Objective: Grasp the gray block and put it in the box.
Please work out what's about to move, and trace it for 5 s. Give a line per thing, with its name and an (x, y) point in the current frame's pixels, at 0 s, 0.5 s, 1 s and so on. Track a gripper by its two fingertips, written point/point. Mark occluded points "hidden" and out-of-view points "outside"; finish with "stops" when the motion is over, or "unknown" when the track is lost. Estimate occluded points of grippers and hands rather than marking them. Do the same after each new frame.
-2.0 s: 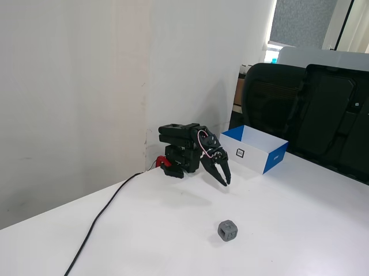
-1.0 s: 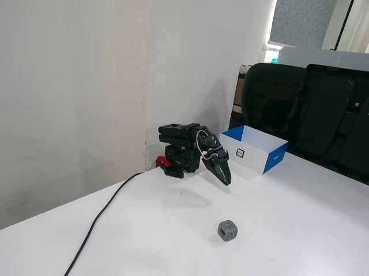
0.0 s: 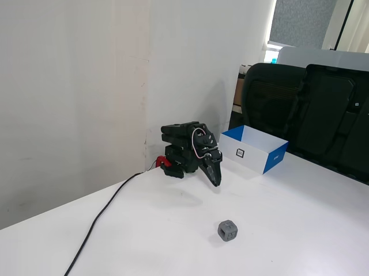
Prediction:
gray block: (228, 231) (228, 231) (228, 231) (228, 231) (228, 231) (228, 231) (228, 231) (228, 231) (224, 226) (223, 224) (219, 214)
black robot gripper: (216, 186)/(219, 185) (214, 188)/(218, 188) (211, 190)/(218, 191) (209, 192)/(218, 196) (211, 200)/(223, 208) (214, 207)/(228, 219) (216, 212)/(234, 228) (217, 216)/(236, 235) (217, 220)/(229, 232) (217, 220)/(226, 231) (214, 211)/(223, 221)

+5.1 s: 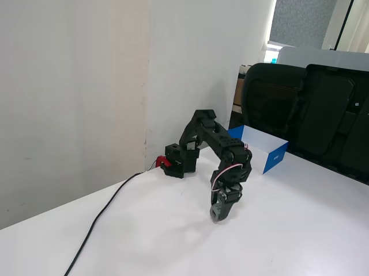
gray block: (219, 212) (221, 189) (232, 170) (242, 154) (252, 138) (256, 129) (256, 126) (257, 126) hidden hidden hidden
black robot gripper: (213, 209)/(222, 219) (215, 185)/(225, 195) (224, 167)/(237, 173) (235, 154)/(247, 155) (246, 141)/(256, 136) (251, 134)/(260, 127) (252, 130)/(261, 123) (252, 131)/(262, 125) (253, 130)/(266, 124) (254, 130)/(266, 125) (258, 131)/(263, 130)

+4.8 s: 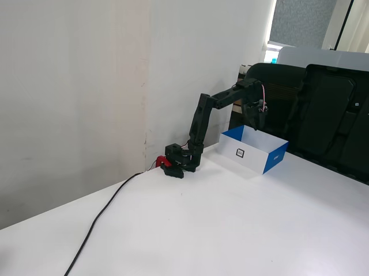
black robot gripper: (256, 130)/(261, 128) (261, 133)/(265, 132) (241, 147)/(244, 146) (233, 160)/(236, 159) (228, 178)/(231, 177) (227, 182)/(230, 181) (225, 186)/(228, 185) stops

